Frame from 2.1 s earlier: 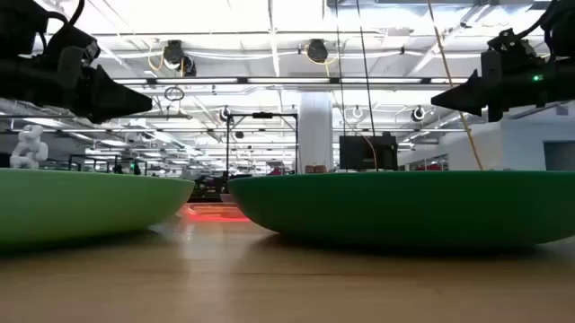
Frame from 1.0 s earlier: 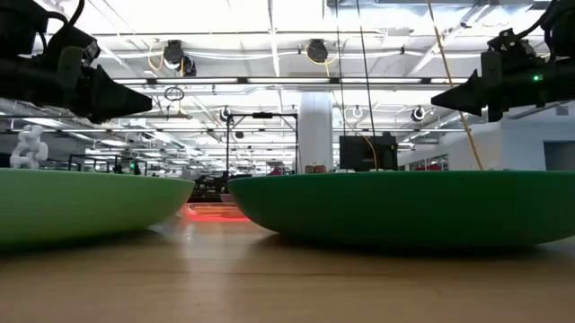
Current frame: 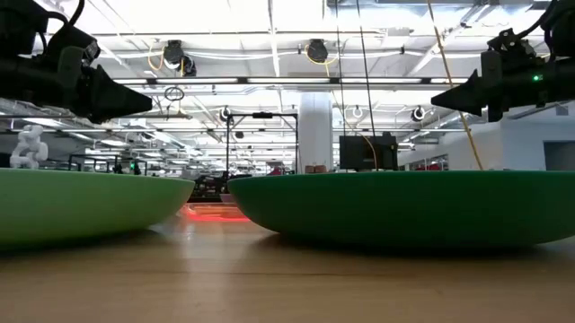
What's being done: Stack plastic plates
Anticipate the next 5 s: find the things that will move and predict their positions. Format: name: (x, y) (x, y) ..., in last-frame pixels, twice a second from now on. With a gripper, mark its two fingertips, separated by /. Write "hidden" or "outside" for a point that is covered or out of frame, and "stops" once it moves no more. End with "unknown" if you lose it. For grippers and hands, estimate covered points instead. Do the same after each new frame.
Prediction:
robot's right gripper: (434, 110)/(434, 110) (434, 110)/(434, 110) (434, 110)/(434, 110) (434, 110)/(434, 110) (434, 110)/(434, 110) (434, 110)/(434, 110) (434, 110)/(434, 110) (434, 110)/(434, 110) (434, 110)/(434, 110) (434, 110)/(434, 110) (430, 60)/(430, 60)

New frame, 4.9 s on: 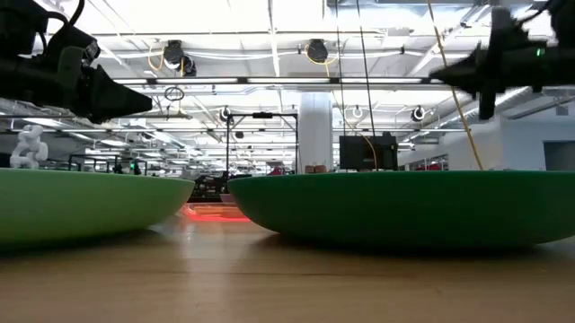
dark green plastic plate: (410, 209) (410, 209) (410, 209) (410, 209) (410, 209) (410, 209) (410, 209) (410, 209) (409, 199) (408, 186) (420, 207)
robot's left gripper: (151, 107)/(151, 103) (151, 107)/(151, 103) (151, 107)/(151, 103) (152, 64)/(151, 56) (142, 19)/(141, 10) (139, 11)/outside (142, 16)/(141, 6) (142, 17)/(142, 8) stops
robot's right gripper: (431, 72)/(431, 72) (411, 52)/(411, 52) (382, 68)/(382, 68) (377, 70)/(377, 70) (348, 62)/(348, 62) (370, 106)/(370, 106) (384, 158)/(382, 163) (390, 171)/(387, 176) (391, 174)/(391, 177) (409, 215)/(408, 215) (413, 205)/(413, 206)

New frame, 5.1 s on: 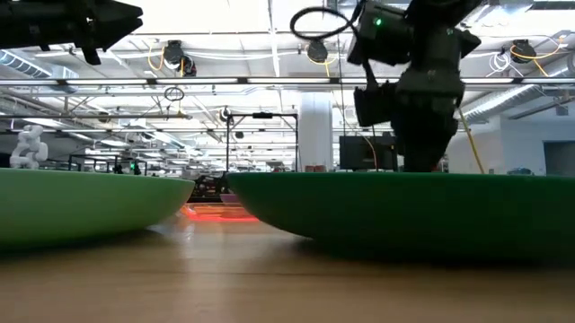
dark green plastic plate: (424, 215) (392, 146) (361, 123) (397, 146) (413, 165) (427, 186) (443, 194) stops
robot's left gripper: (143, 20)/(143, 11) (142, 17)/(141, 8) (142, 18)/(141, 8) (142, 18)/(141, 8) (142, 18)/(141, 8) (142, 18)/(141, 8) (142, 20)/(141, 10) outside (158, 15)/outside (167, 41)/(162, 20) (150, 114)/(147, 108)
robot's right gripper: (412, 197)/(412, 198) (376, 117)/(376, 117) (406, 115)/(406, 115) (447, 132)/(447, 132) (455, 134)/(457, 134) (454, 134)/(462, 135) (432, 132)/(440, 134) (401, 112)/(404, 116) (385, 89)/(387, 94) (382, 82)/(383, 89) (382, 82)/(383, 89)

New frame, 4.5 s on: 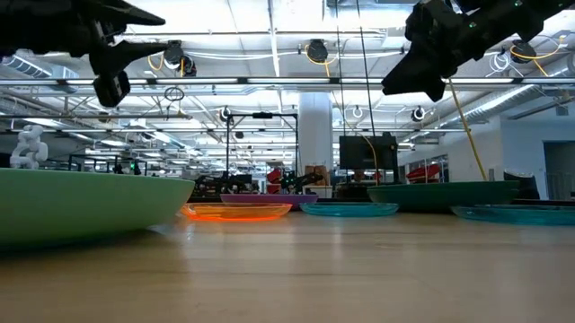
light green plastic plate: (72, 207) (72, 207) (72, 207) (72, 207) (72, 207) (74, 207) (82, 204) (130, 171) (234, 94) (281, 65) (280, 61)
robot's left gripper: (167, 41)/(162, 20) (150, 114)/(147, 108) (143, 150)/(128, 152) (152, 171)/(135, 176) (154, 183)/(136, 189) (147, 201)/(128, 209) (139, 201)/(136, 202) (160, 129)/(159, 129) (226, 38)/(226, 38) (231, 30)/(231, 30) (222, 27)/(223, 27)
robot's right gripper: (382, 82)/(383, 89) (382, 82)/(383, 89) (384, 85)/(385, 92) (384, 85)/(385, 92) (384, 86)/(385, 92) (384, 86)/(385, 92) (384, 86)/(385, 92) (384, 85)/(385, 92) (384, 85)/(384, 91) (376, 69)/(376, 76) (361, 59)/(363, 63)

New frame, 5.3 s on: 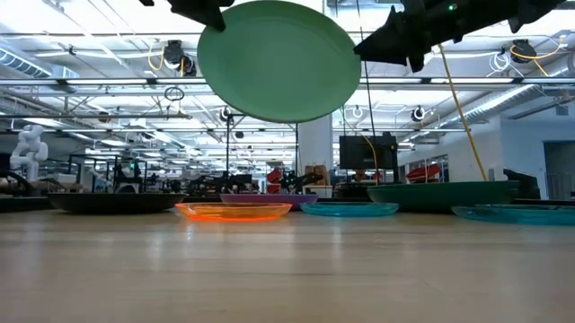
light green plastic plate: (279, 61) (286, 61) (293, 60) (312, 67) (350, 85) (392, 125) (405, 155) (407, 162) (408, 165) (429, 180) (439, 188)
robot's left gripper: (222, 27)/(223, 27) (230, 22)/(231, 22) (228, 22)/(236, 22) (222, 17)/(237, 22) (214, 16)/(229, 23) (210, 21)/(224, 29) (199, 30)/(214, 37) stops
robot's right gripper: (355, 50)/(358, 56) (352, 58)/(355, 61) (354, 61)/(354, 62) (359, 72)/(359, 73) (400, 76)/(401, 76) (427, 116)/(427, 116) (441, 146)/(442, 146) (438, 145)/(444, 147) (438, 146)/(444, 148) (435, 147)/(442, 148) (431, 147)/(438, 148)

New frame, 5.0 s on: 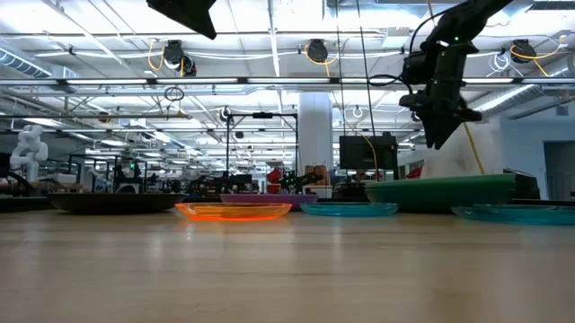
robot's left gripper: (200, 30)/(214, 37) (200, 30)/(214, 37) (200, 30)/(214, 37) (201, 34)/(216, 40) (205, 48)/(214, 57) (191, 76)/(197, 90) (206, 66)/(207, 75) (212, 49)/(208, 47) (199, 66)/(195, 66) (201, 66)/(199, 66) (201, 65)/(200, 65)
robot's right gripper: (429, 147)/(436, 148) (420, 184)/(426, 185) (423, 193)/(429, 192) (413, 180)/(419, 180) (386, 140)/(391, 142) (347, 102)/(352, 106) (313, 101)/(318, 104) (297, 128)/(302, 130) (305, 173)/(311, 173) (306, 192)/(315, 194) (303, 198)/(310, 199)

